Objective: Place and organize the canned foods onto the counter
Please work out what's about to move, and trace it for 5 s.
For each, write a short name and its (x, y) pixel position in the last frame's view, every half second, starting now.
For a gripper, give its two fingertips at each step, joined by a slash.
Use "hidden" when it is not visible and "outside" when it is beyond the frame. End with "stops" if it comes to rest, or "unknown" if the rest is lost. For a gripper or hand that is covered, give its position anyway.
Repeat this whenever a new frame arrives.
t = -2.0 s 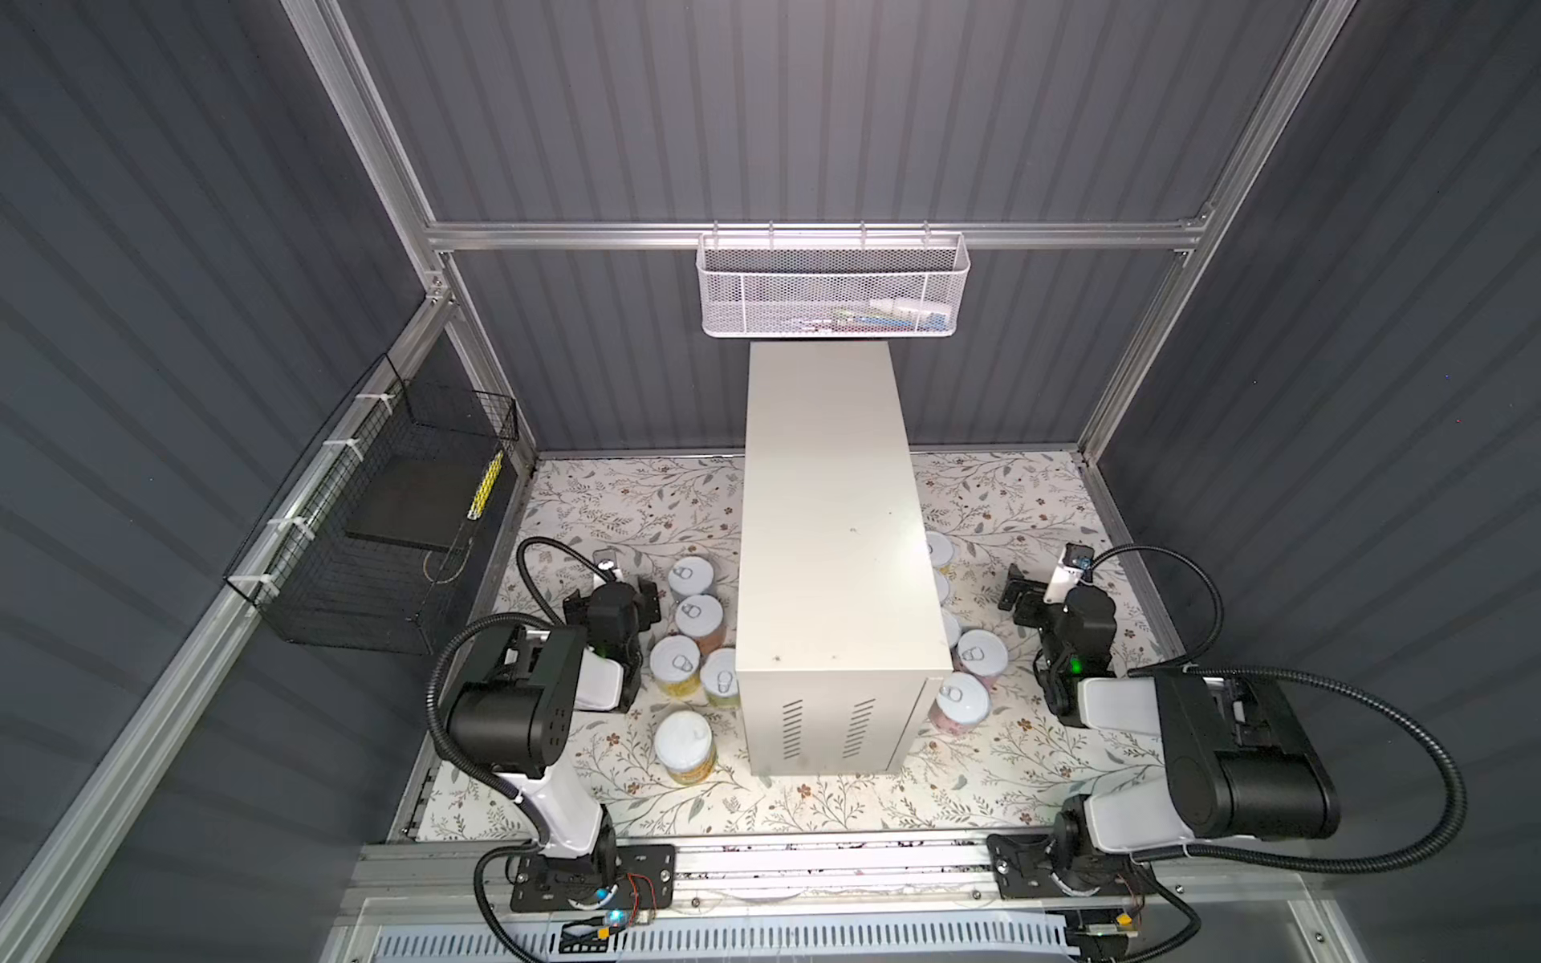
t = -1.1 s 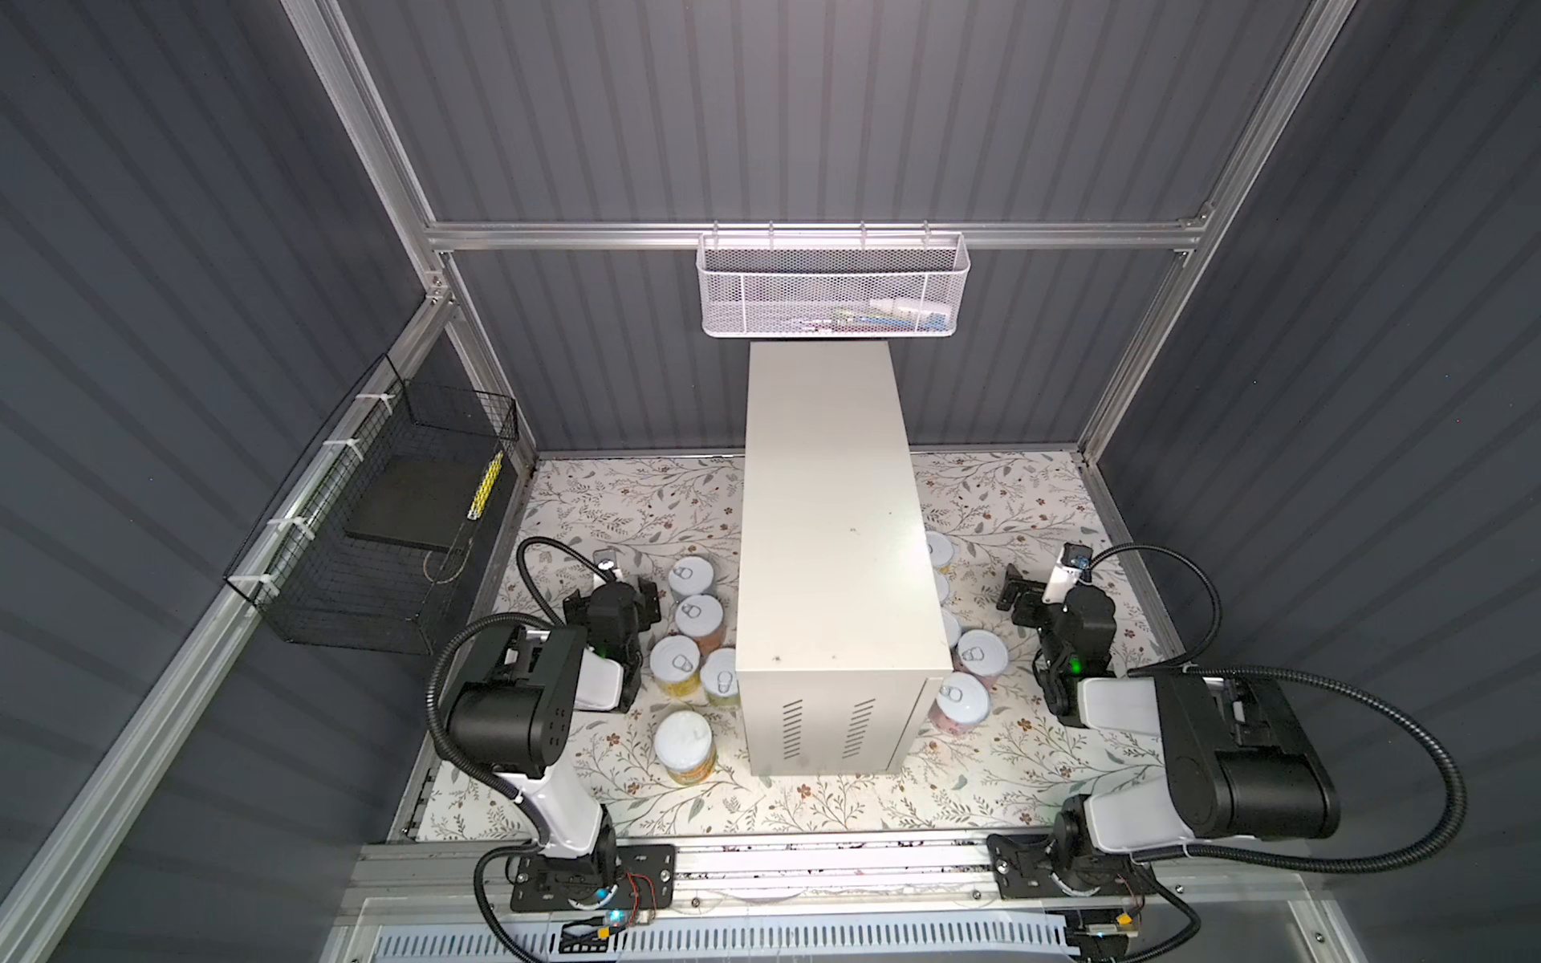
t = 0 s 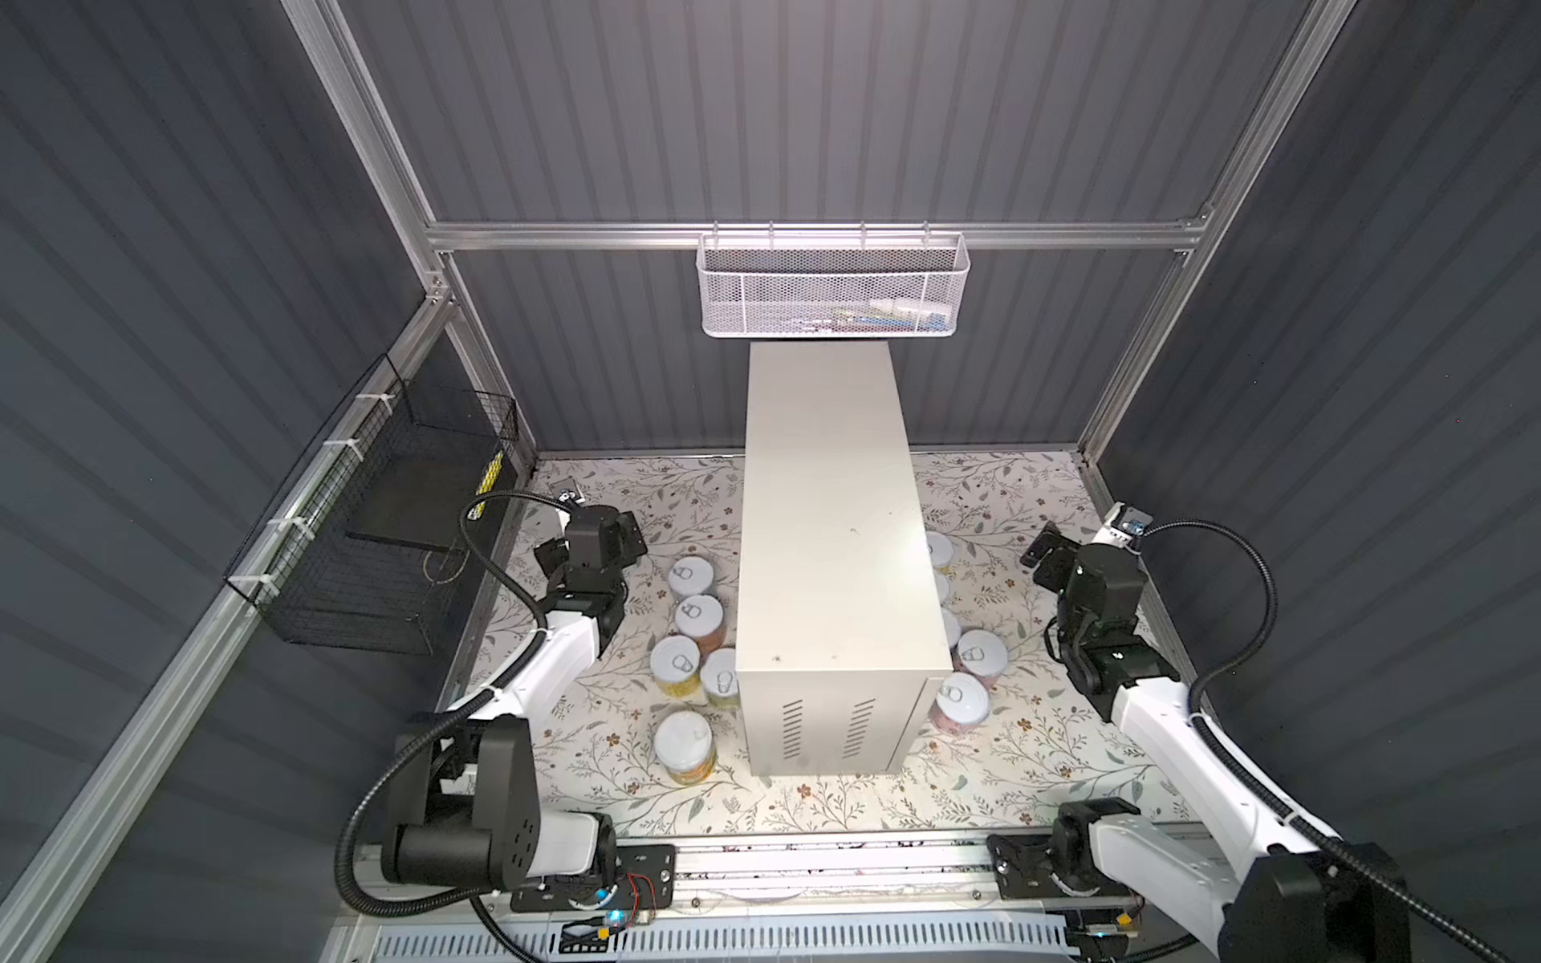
robot's left gripper: (558, 541)/(618, 519) (614, 613)/(678, 598) (643, 675)/(710, 666) (650, 725)/(719, 718) (648, 744)/(714, 731) (662, 740)/(722, 731) (656, 745)/(710, 732) (656, 738)/(705, 725) (631, 692)/(685, 677) (597, 647)/(655, 634) (598, 590)/(654, 579)
robot's right gripper: (1048, 525)/(1111, 554) (1017, 585)/(1078, 616) (996, 603)/(1056, 629) (994, 603)/(1053, 629) (994, 602)/(1053, 629) (993, 601)/(1052, 627) (989, 603)/(1048, 628) (975, 589)/(1034, 609) (938, 613)/(999, 621) (925, 621)/(987, 626) (916, 621)/(979, 622)

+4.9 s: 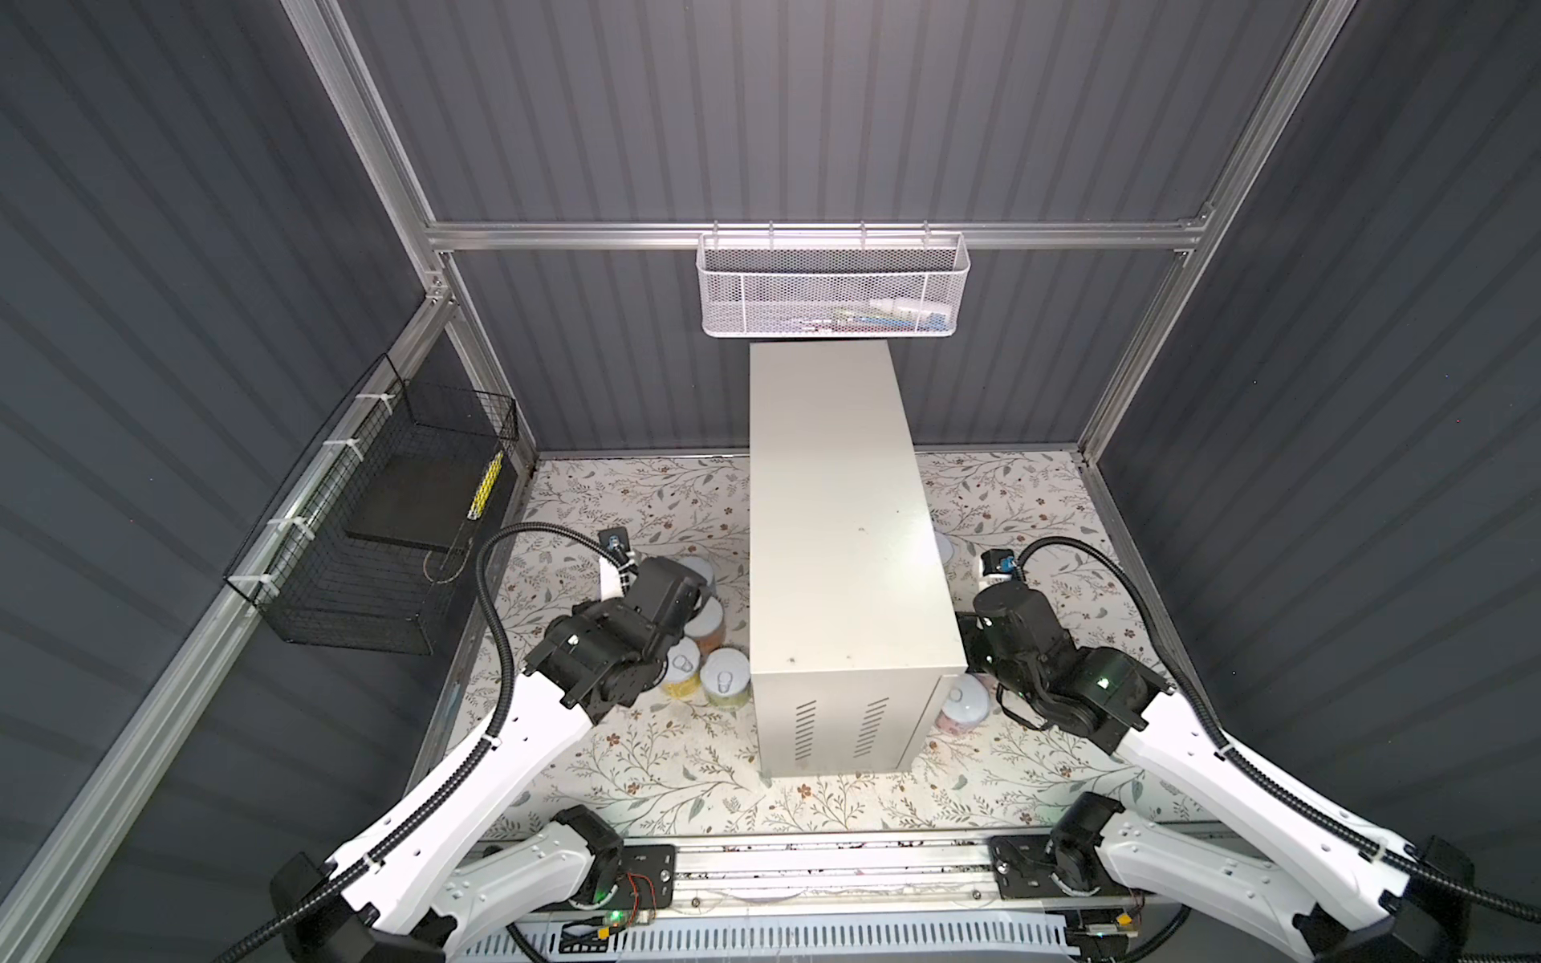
orange-yellow can with white lid: hidden hidden (713, 419) (705, 405) (751, 429) (798, 447) (811, 445) (811, 445) (811, 445) (822, 423) (833, 401)
robot's left gripper: (597, 609)/(653, 597) (590, 459)/(648, 448) (683, 406)/(734, 402) (675, 387)/(730, 388) (741, 415)/(795, 432) (776, 439)/(828, 457) (791, 428)/(844, 448) (795, 386)/(863, 412) (649, 353)/(733, 367) (673, 448)/(743, 456) (659, 491)/(724, 494)
robot's right gripper: (921, 621)/(984, 623) (929, 613)/(994, 618) (969, 596)/(1034, 609) (968, 599)/(1033, 611) (972, 593)/(1037, 607) (982, 573)/(1050, 588) (975, 526)/(1043, 537) (938, 493)/(997, 491) (837, 496)/(898, 472) (789, 472)/(851, 445) (801, 438)/(850, 421)

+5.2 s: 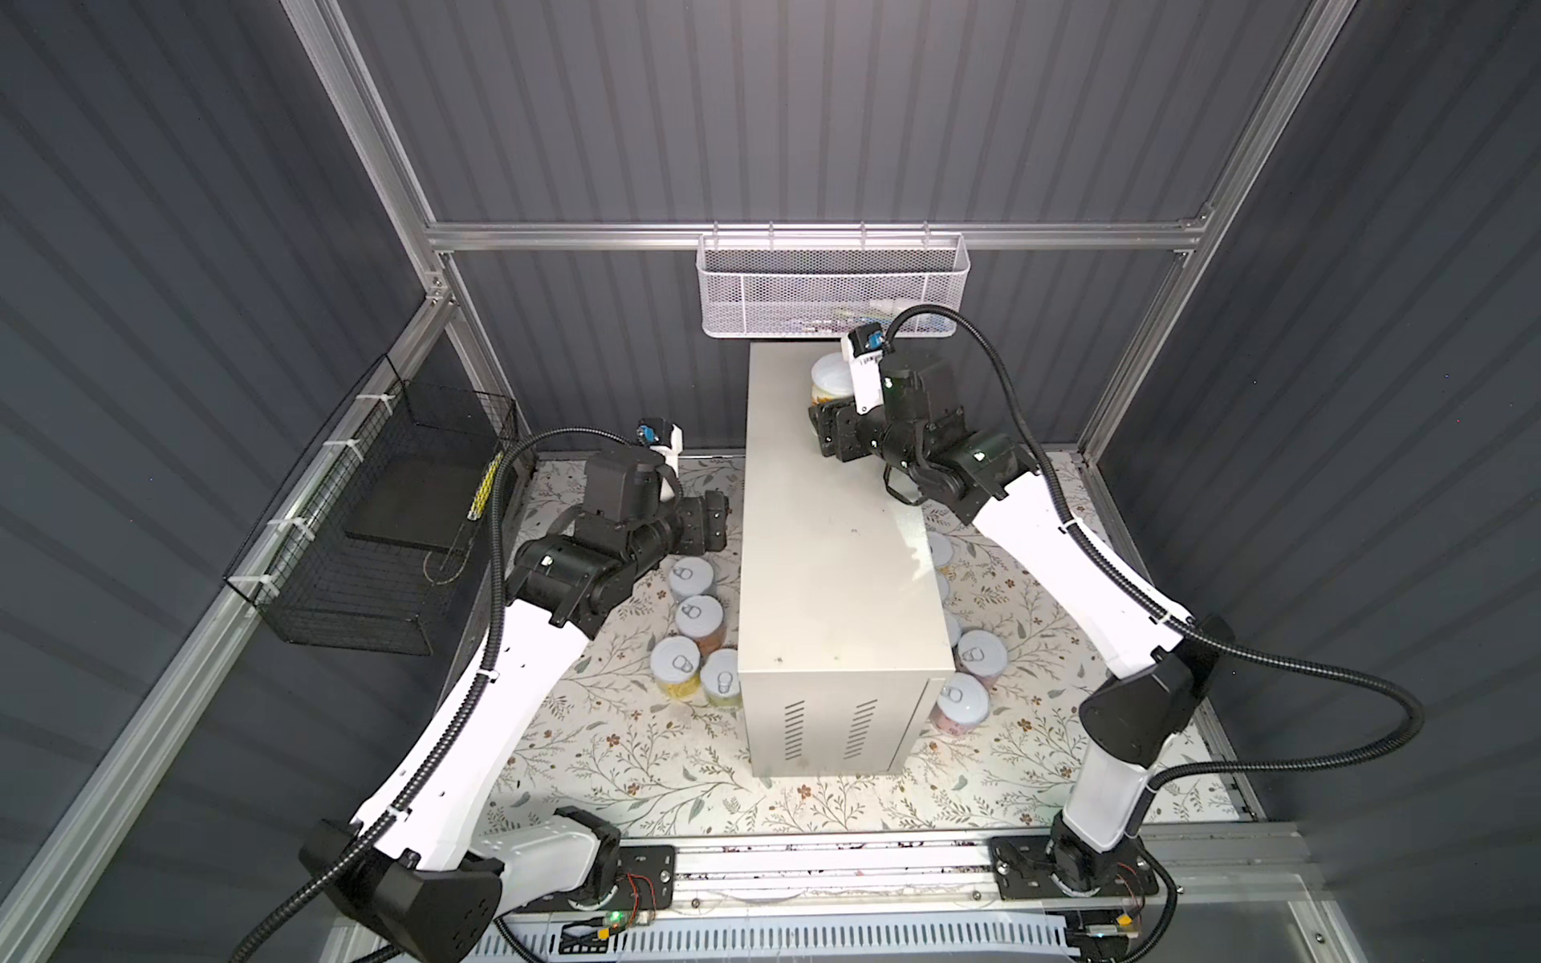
orange-yellow can with white lid: (838, 392) (850, 353) (858, 335) stops
robot's left gripper: (664, 501)/(726, 503) (668, 522)/(728, 523) (669, 523)/(729, 524) (654, 529)/(722, 528) (627, 596)/(694, 587) (621, 652)/(683, 638) (628, 686)/(687, 668) (645, 666)/(702, 647) stops
robot's right gripper: (811, 412)/(860, 398) (824, 356)/(873, 349) (828, 343)/(879, 337) (830, 347)/(893, 338) (870, 382)/(942, 373) (975, 557)/(1050, 562) (963, 676)/(1033, 689) (953, 677)/(1021, 690) (930, 686)/(994, 701) (928, 705)/(985, 719) (931, 699)/(979, 711)

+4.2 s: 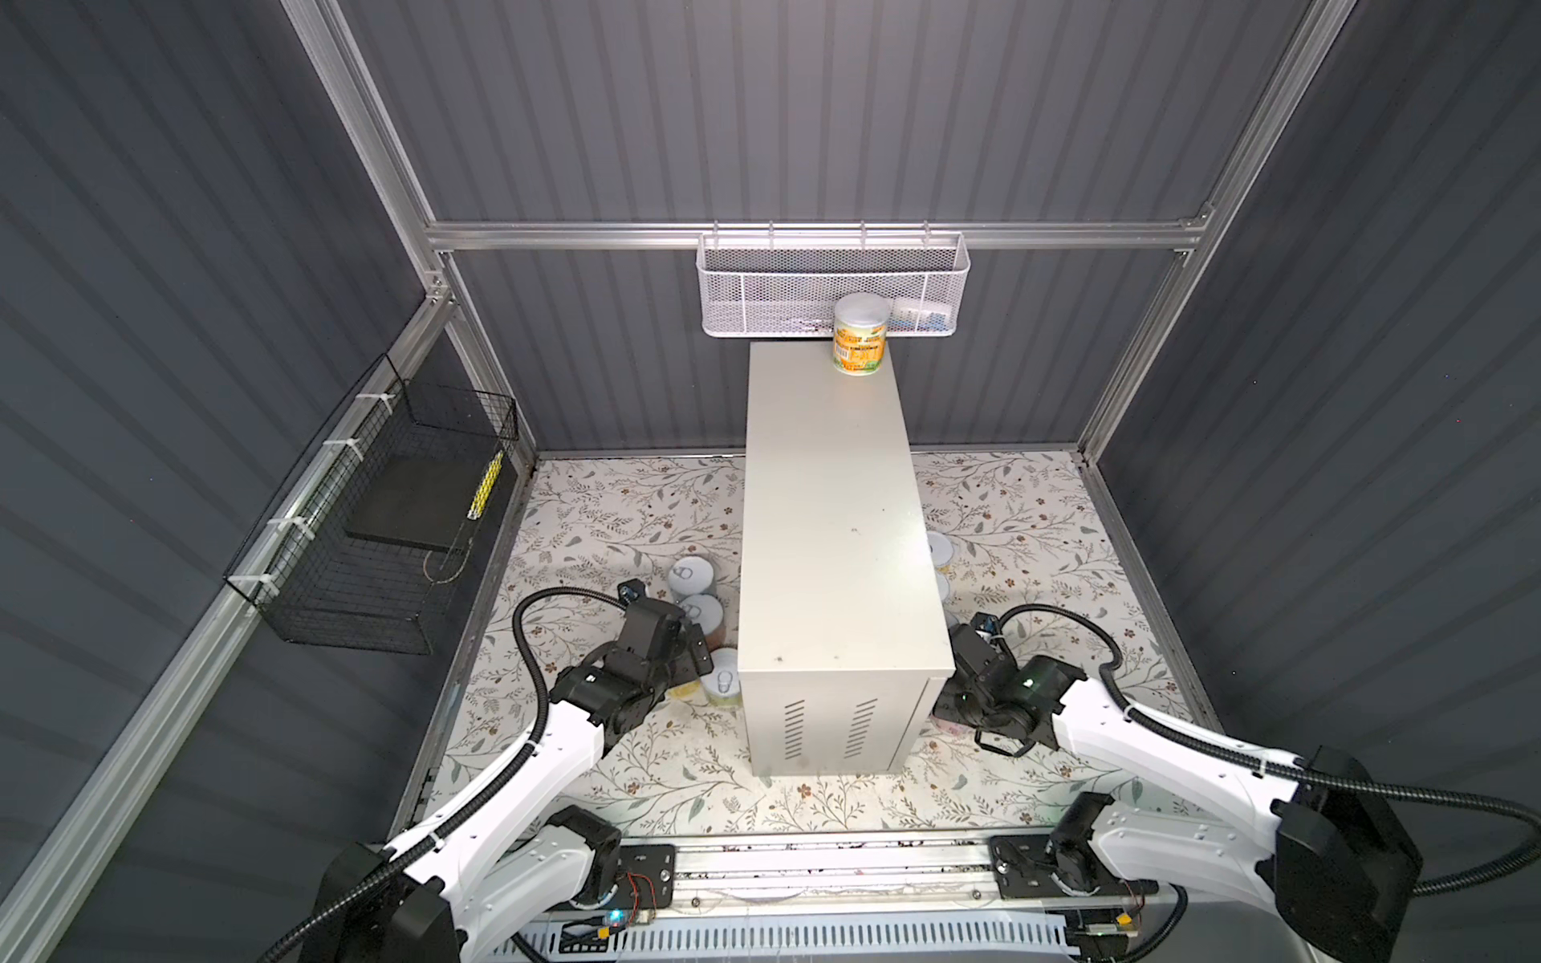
pink pull-tab can: (958, 703) hidden hidden hidden (1009, 522) (931, 510) (845, 501) (833, 506) stops
robot's left gripper: (643, 658)/(700, 640) (643, 659)/(700, 642) (643, 659)/(699, 642) (642, 626)/(702, 611) (624, 544)/(688, 532) (639, 537)/(702, 531) (640, 535)/(703, 530) (641, 539)/(705, 534) (639, 539)/(706, 534) (598, 482)/(673, 481) (671, 481)/(735, 509)
robot's right gripper: (925, 690)/(987, 705) (928, 703)/(984, 718) (931, 698)/(979, 709) (967, 653)/(1019, 664) (998, 563)/(1057, 561) (890, 508)/(942, 483) (808, 524)/(853, 493) (801, 528)/(847, 496) (784, 512)/(837, 474) (845, 443)/(909, 410) (879, 493)/(926, 473)

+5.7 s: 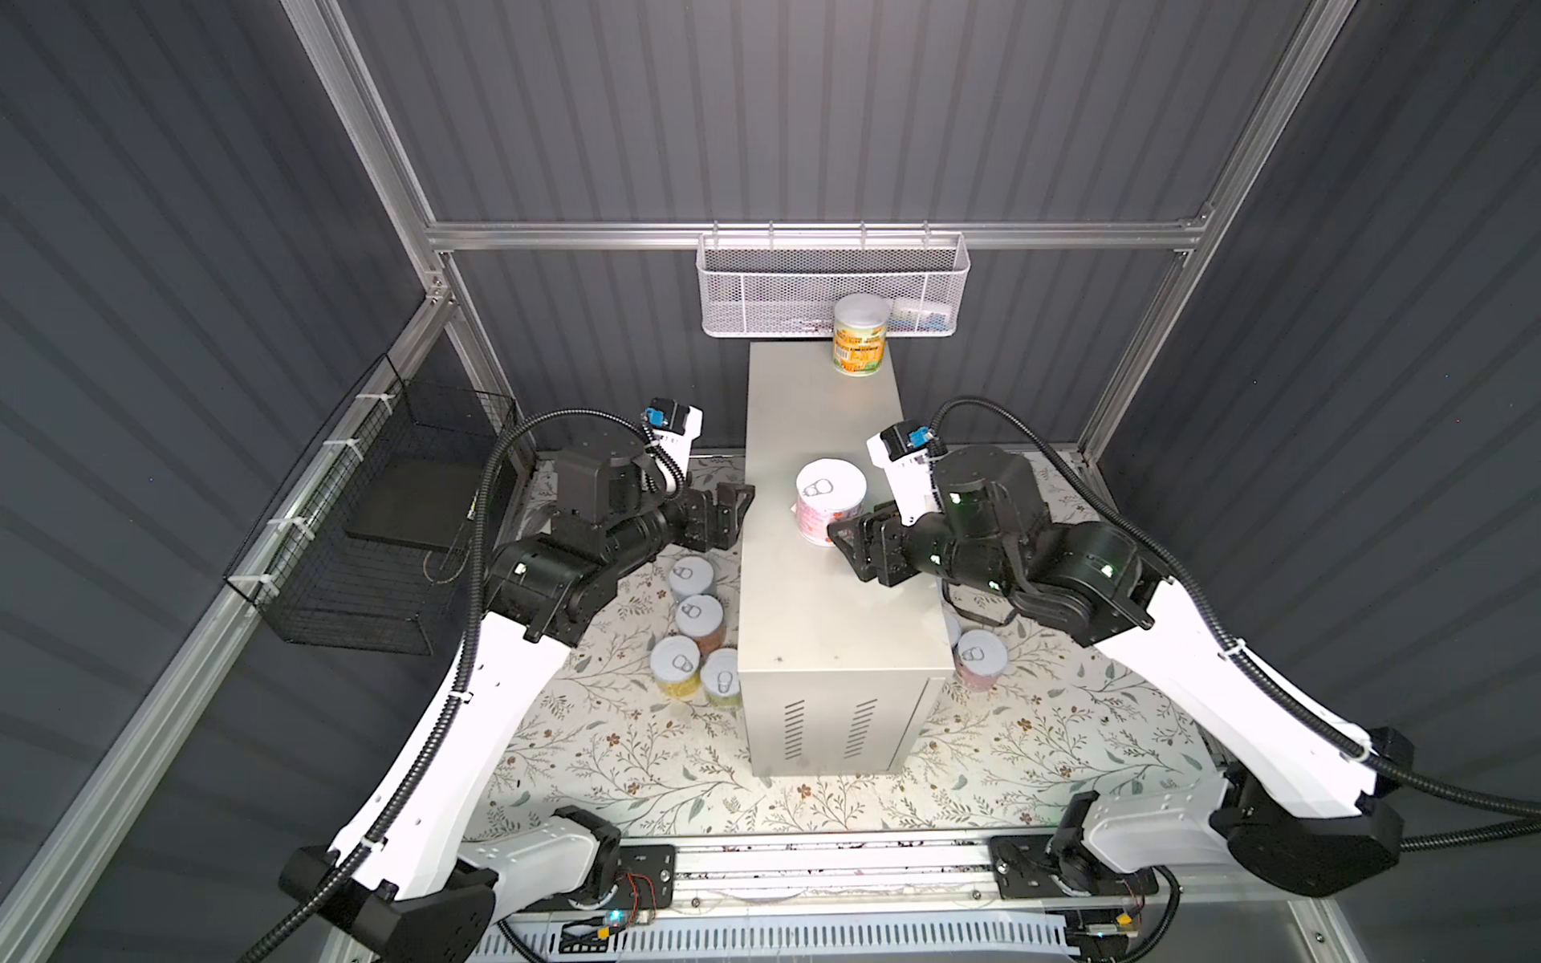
pink pull-tab can: (828, 501) (822, 454) (810, 397) (797, 363) (797, 349) stops
robot's left gripper: (693, 477)/(752, 491) (692, 474)/(750, 484) (692, 476)/(750, 485) (689, 471)/(747, 479) (693, 463)/(751, 470) (712, 425)/(763, 430) (750, 400)/(788, 403) (753, 374)/(790, 375) (764, 363)/(801, 364) (756, 361)/(809, 365) (642, 417)/(715, 413)
robot's right gripper: (829, 531)/(873, 513) (816, 474)/(852, 464) (804, 412)/(836, 408) (789, 380)/(818, 381) (789, 362)/(816, 365) (870, 371)/(902, 371) (926, 409)/(962, 409) (946, 412)/(982, 414) (949, 414)/(985, 416) (963, 448)/(1007, 451) (992, 542)/(1050, 553)

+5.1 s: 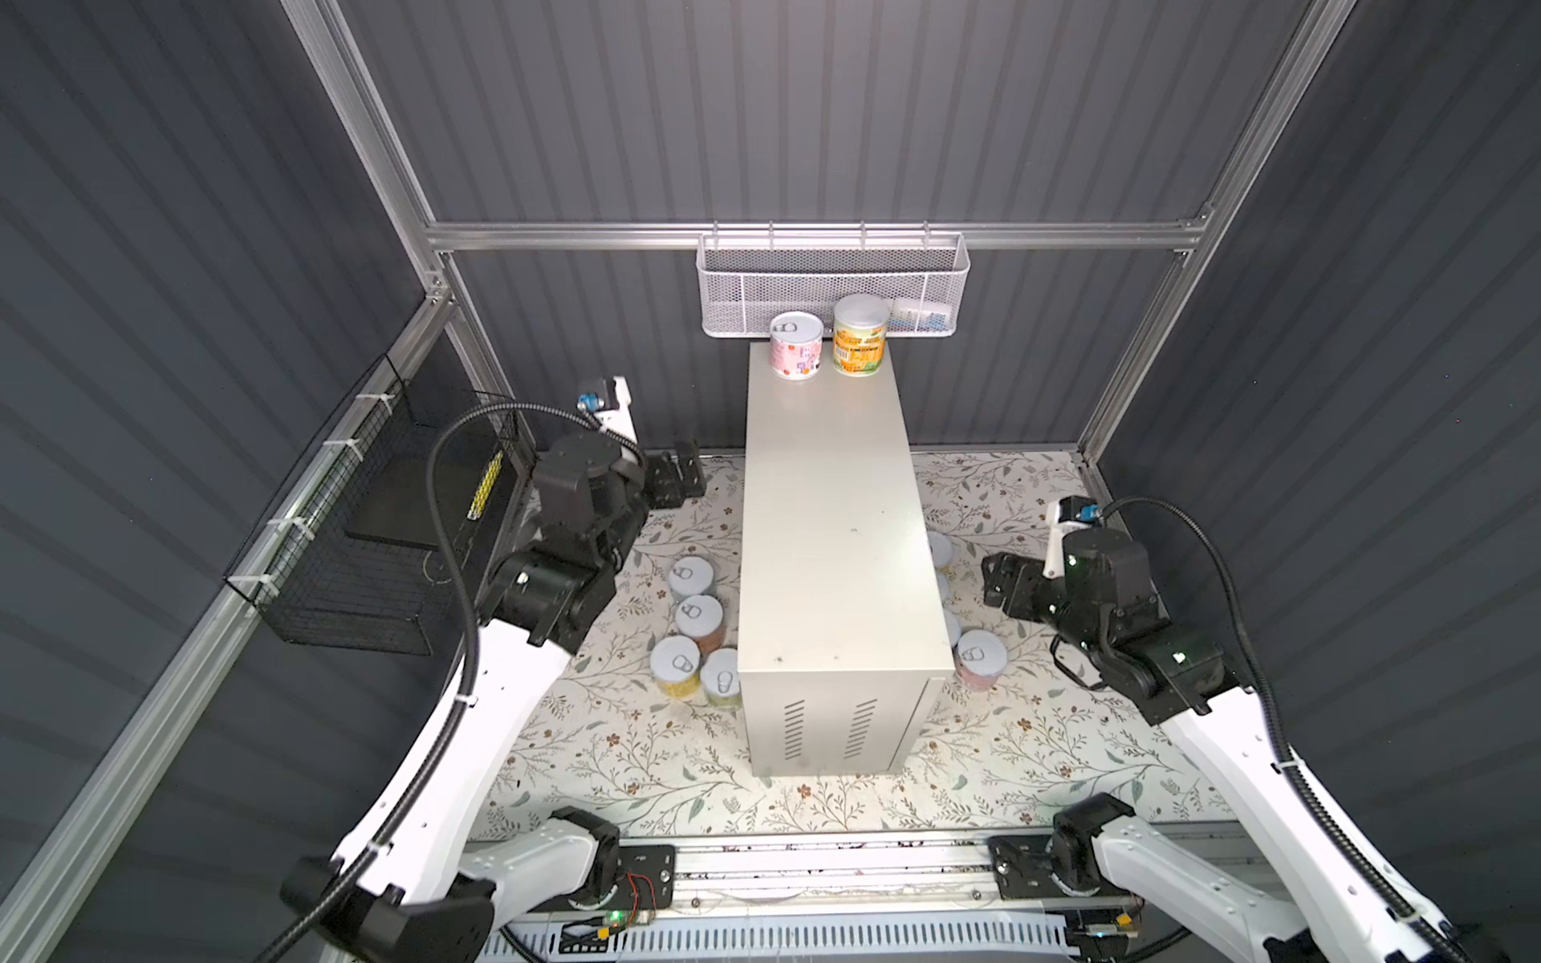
pink pull-tab can: (980, 657) (980, 657) (980, 657) hidden hidden hidden (1016, 571) (1007, 521) (910, 495) (849, 502) (819, 510)
robot's left gripper: (622, 441)/(697, 434) (621, 599)/(688, 587) (630, 613)/(694, 601) (632, 608)/(695, 595) (635, 609)/(698, 596) (635, 602)/(698, 591) (641, 572)/(706, 564) (644, 554)/(709, 546) (640, 533)/(707, 529) (649, 518)/(716, 518) (648, 515)/(715, 516)
robot's right gripper: (985, 562)/(1042, 572) (964, 636)/(1020, 651) (957, 656)/(1010, 670) (956, 658)/(1005, 670) (955, 656)/(1004, 666) (955, 655)/(1002, 663) (983, 595)/(1034, 605) (987, 518)/(1045, 518) (883, 497)/(938, 471) (811, 528)/(857, 491) (791, 532)/(835, 495)

